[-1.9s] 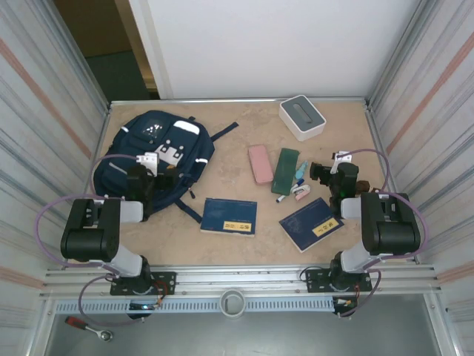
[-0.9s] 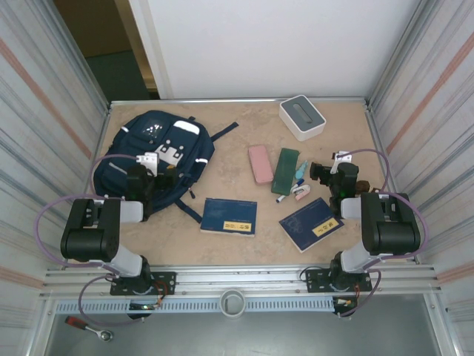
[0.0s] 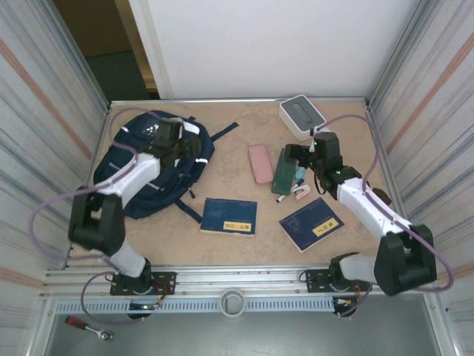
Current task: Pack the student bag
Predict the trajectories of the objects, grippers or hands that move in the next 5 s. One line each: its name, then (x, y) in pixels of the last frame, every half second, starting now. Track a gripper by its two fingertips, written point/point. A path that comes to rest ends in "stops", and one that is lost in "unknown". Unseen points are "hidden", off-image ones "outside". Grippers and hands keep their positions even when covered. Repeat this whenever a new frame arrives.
navy backpack: (154, 162) (156, 160) (192, 153) (195, 152) (197, 152) (204, 148) (211, 142) (215, 140) (220, 138) stops
robot's left gripper: (171, 147)/(194, 145) (185, 149)/(198, 150) (217, 142)/(226, 147) (181, 150)/(202, 150) (159, 198)/(178, 188) (175, 179)/(181, 175) (181, 153)/(181, 153) (184, 137)/(184, 137) (183, 136)/(183, 136) (179, 136)/(179, 136) (176, 139)/(177, 137)
robot's right gripper: (291, 148)/(317, 151) (279, 154)/(303, 155) (268, 155)/(291, 157) (248, 137)/(266, 140) (248, 134)/(249, 134) (256, 133)/(257, 133) (264, 143)/(268, 146) (261, 153)/(272, 163) (258, 162)/(274, 168) (251, 181)/(266, 165) (250, 174)/(253, 170)

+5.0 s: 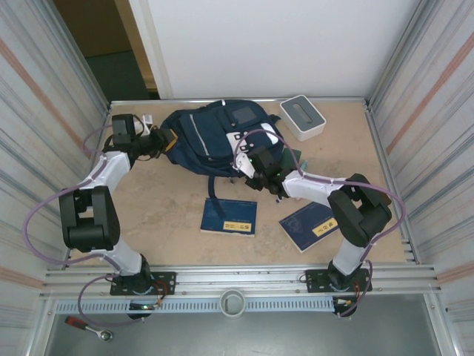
navy backpack: (223, 137) (220, 137) (217, 138) (213, 138) (214, 136) stops
robot's left gripper: (176, 139)/(177, 137) (152, 153)/(164, 141) (206, 179)/(219, 181) (209, 168)/(221, 170) (211, 163)/(217, 164) (212, 164)/(212, 164) (198, 163)/(198, 163) (209, 169)/(220, 173) (207, 159)/(214, 161) (209, 159)/(211, 159) (205, 160)/(206, 160)
robot's right gripper: (250, 173)/(252, 170) (246, 160)/(246, 160) (242, 148)/(242, 148) (239, 151)/(239, 151) (237, 152)/(238, 152) (239, 151)/(239, 151) (244, 153)/(244, 153) (239, 150)/(239, 150) (237, 151)/(237, 151) (238, 150)/(238, 150) (241, 149)/(241, 149)

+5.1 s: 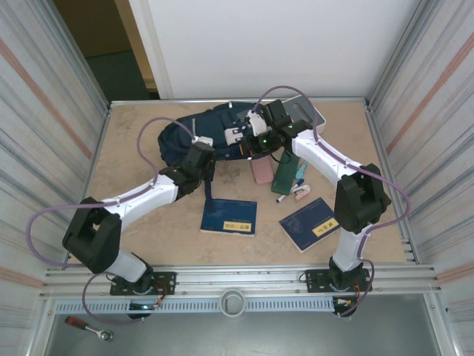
navy backpack: (217, 133) (218, 134) (221, 137) (222, 139) (221, 144) (221, 147) stops
robot's left gripper: (203, 161)/(203, 161) (196, 166)/(197, 166) (201, 170)/(201, 170) (196, 171)/(196, 171) (177, 170)/(177, 170) (184, 172)/(184, 172) stops
robot's right gripper: (242, 149)/(243, 149) (243, 155)/(244, 155) (220, 167)/(231, 154) (218, 164)/(219, 163) (226, 167)/(227, 165) (211, 166)/(218, 157) (203, 160)/(210, 155) (200, 168)/(207, 162) (197, 172)/(202, 166) (194, 173)/(198, 168) (200, 167)/(200, 167)

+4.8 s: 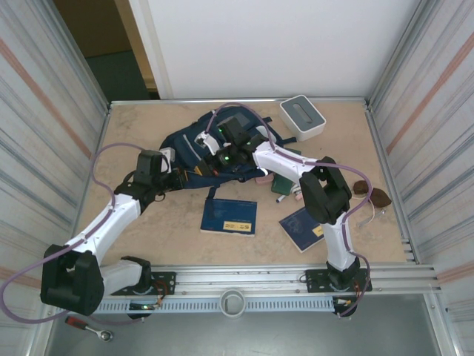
navy backpack: (221, 148) (216, 150) (213, 152) (217, 153) (218, 154) (218, 154) (218, 155) (218, 156) (218, 157) (215, 158) (208, 158)
robot's left gripper: (184, 176)/(184, 176) (177, 171)/(178, 171) (169, 175)/(169, 175) (181, 176)/(181, 176) (182, 178)/(182, 178) (179, 178)/(180, 177) (172, 179)/(172, 179) (165, 173)/(165, 173) (170, 171)/(170, 171) (171, 172)/(171, 172) (167, 171)/(168, 171)
robot's right gripper: (197, 170)/(197, 169) (206, 162)/(206, 162) (211, 157)/(214, 153) (190, 177)/(195, 171) (190, 173)/(191, 172) (194, 170)/(194, 170) (198, 176)/(198, 176) (206, 171)/(206, 171) (209, 173)/(212, 169) (184, 169)/(190, 162) (180, 163)/(180, 163)

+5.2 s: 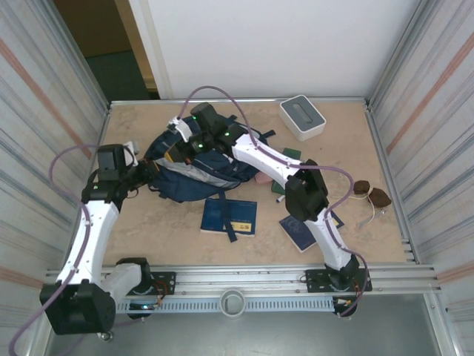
navy backpack: (206, 158) (211, 160) (215, 162) (216, 165) (217, 167) (219, 169) (226, 171) (228, 171) (230, 167) (233, 165) (235, 164)
blue book with yellow label: (229, 217) (229, 217) (229, 217) (229, 217) (229, 217) (230, 215) (235, 210) (236, 208) (237, 206) stops
robot's left gripper: (155, 167)/(156, 167) (166, 171)/(166, 171) (163, 172)/(163, 172) (172, 174)/(172, 174) (174, 174)/(174, 173) (166, 176)/(167, 176) (141, 167)/(141, 167) (170, 184)/(179, 181) (179, 175)/(188, 173) (187, 170)/(196, 172) (196, 166)/(201, 169)
robot's right gripper: (167, 156)/(167, 155) (187, 161)/(187, 161) (211, 161)/(211, 161) (203, 165)/(208, 158) (183, 174)/(186, 168) (195, 171)/(195, 171) (217, 163)/(217, 163) (213, 158)/(213, 158) (215, 153)/(215, 153) (220, 146)/(220, 146) (220, 146)/(220, 146)

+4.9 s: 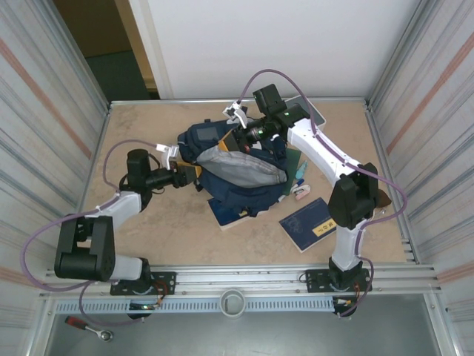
navy backpack: (235, 164) (236, 163) (234, 164) (227, 159) (226, 156) (221, 152) (214, 149) (208, 145) (207, 145) stops
robot's left gripper: (195, 167)/(201, 170) (194, 165)/(195, 165) (178, 158)/(181, 158) (153, 157)/(167, 151) (190, 141)/(210, 144) (187, 172)/(208, 173) (204, 156)/(221, 168) (207, 167)/(214, 176) (206, 167)/(206, 167) (203, 179)/(218, 185) (222, 213)/(233, 218)
robot's right gripper: (220, 146)/(220, 145) (224, 145)/(224, 145) (222, 144)/(222, 144) (196, 131)/(198, 129) (260, 148)/(276, 148) (265, 150)/(270, 152) (246, 126)/(252, 128) (260, 143)/(273, 146) (248, 188)/(259, 187) (247, 211)/(265, 211) (243, 206)/(262, 210)

